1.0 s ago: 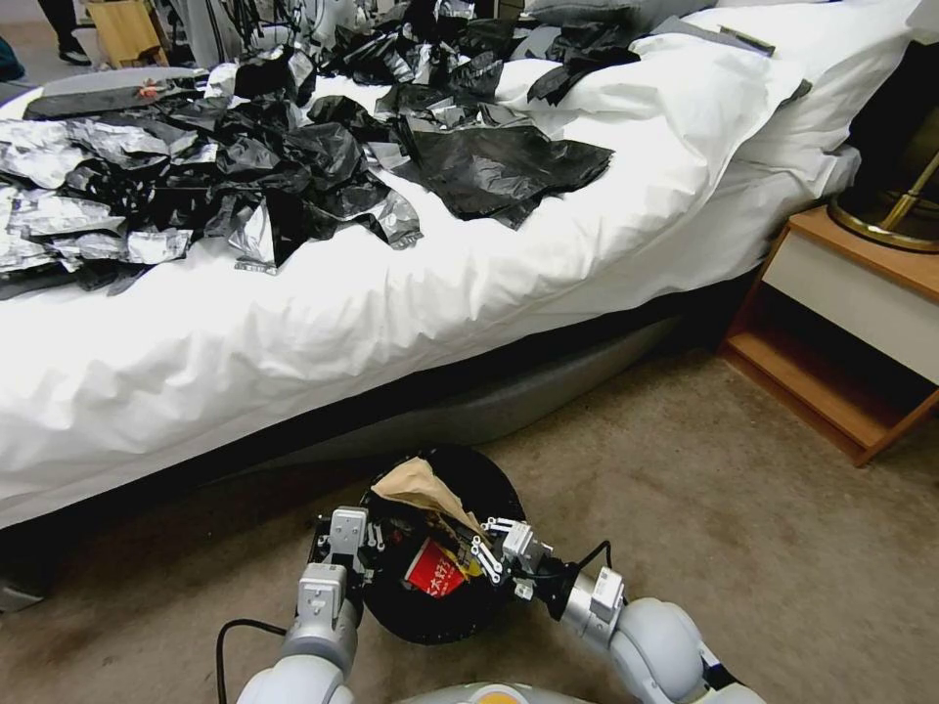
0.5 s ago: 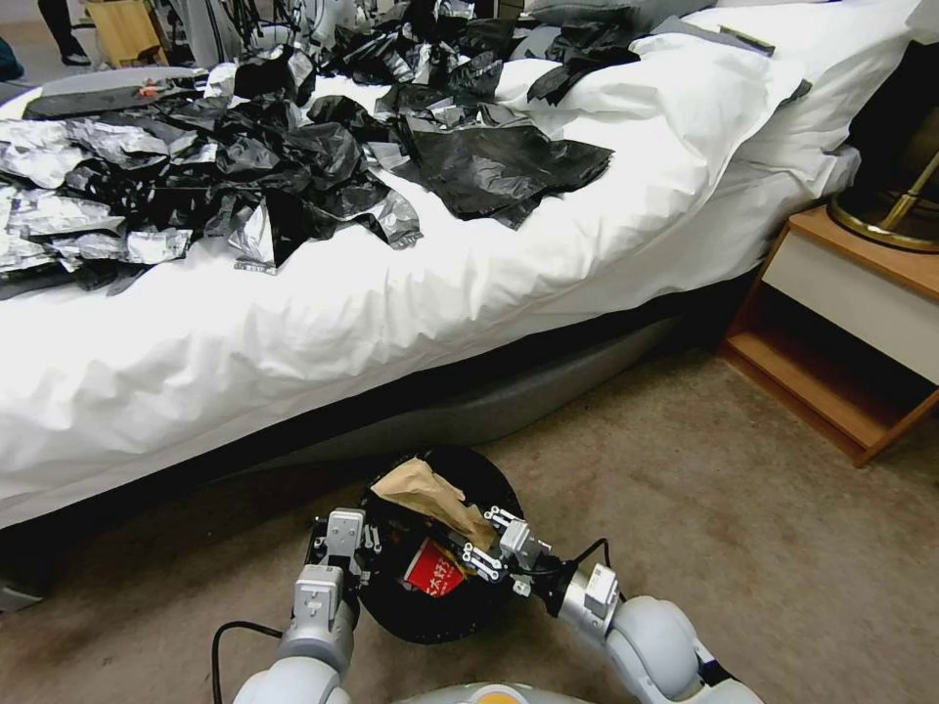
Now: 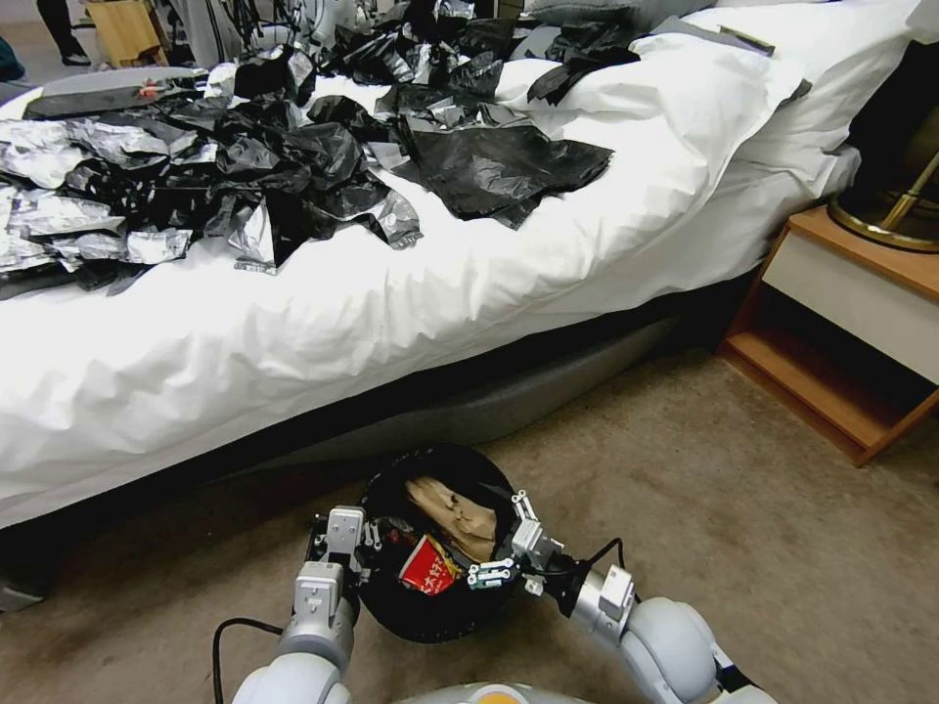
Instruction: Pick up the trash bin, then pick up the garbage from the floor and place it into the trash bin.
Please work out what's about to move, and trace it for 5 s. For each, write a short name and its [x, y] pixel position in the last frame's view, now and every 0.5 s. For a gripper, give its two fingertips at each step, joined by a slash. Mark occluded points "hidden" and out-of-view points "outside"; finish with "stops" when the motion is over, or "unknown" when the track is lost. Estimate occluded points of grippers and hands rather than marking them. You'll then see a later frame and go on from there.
robot's right gripper: [478, 487]/[442, 542] [497, 444]/[452, 506] [609, 389]/[539, 422] [623, 424]/[557, 449] [620, 422]/[555, 446] [615, 419]/[549, 444] [606, 424]/[542, 451] stops

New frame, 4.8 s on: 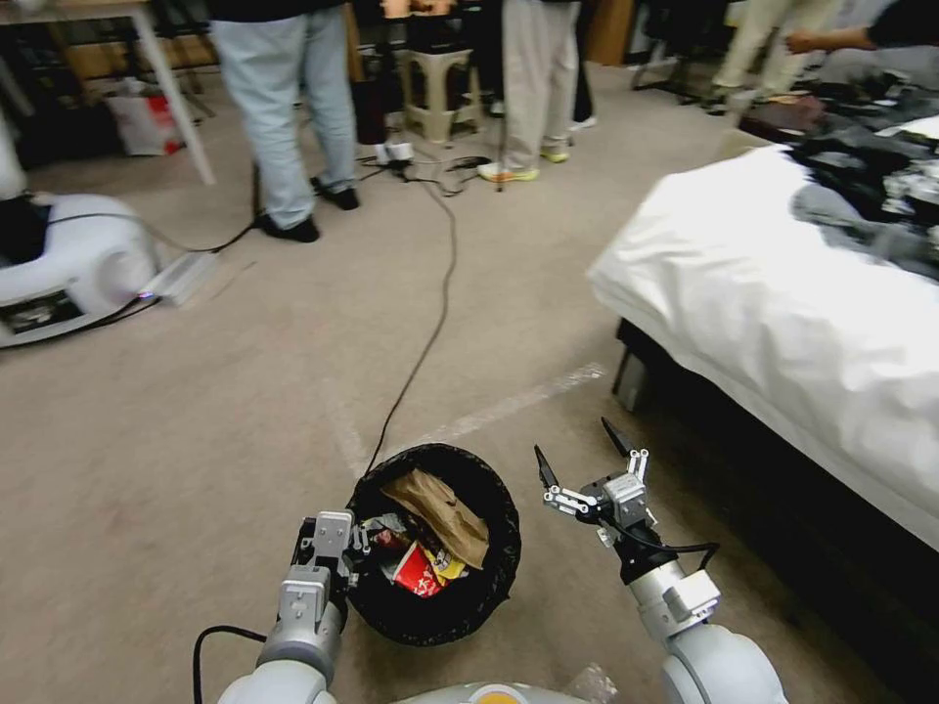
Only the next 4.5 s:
trash bin with black liner: [434, 544] [436, 544] [436, 543] [443, 547] [467, 564] [468, 555] [469, 538] [471, 529] stops
brown paper bag: [439, 515] [442, 516] [442, 515] [448, 519] [475, 535] [483, 534] [483, 523] stops
red paper cup: [418, 571] [418, 571] [419, 571] [428, 577] [465, 604] [470, 598] [472, 582] [474, 573] stops
yellow snack wrapper: [445, 557] [445, 557] [445, 557] [452, 562] [478, 576] [477, 562] [477, 548] stops
silver and red wrapper: [386, 532] [387, 532] [388, 531] [396, 537] [425, 563] [433, 555] [434, 545] stops
robot's left gripper: [356, 502]/[356, 502] [357, 502]/[357, 502] [356, 501]/[357, 501] [362, 507]/[362, 507] [394, 539]/[394, 539] [399, 540]/[409, 540] [379, 527]/[423, 522] [358, 497]/[419, 489] [346, 478]/[411, 476] [327, 460]/[397, 470]
robot's right gripper: [602, 422]/[538, 450] [601, 422]/[537, 449] [599, 422]/[535, 450] [601, 422]/[537, 450] [601, 423]/[537, 451] [600, 425]/[535, 454] [595, 429]/[531, 459] [592, 428]/[529, 460] [607, 420]/[540, 446] [644, 418]/[571, 430]

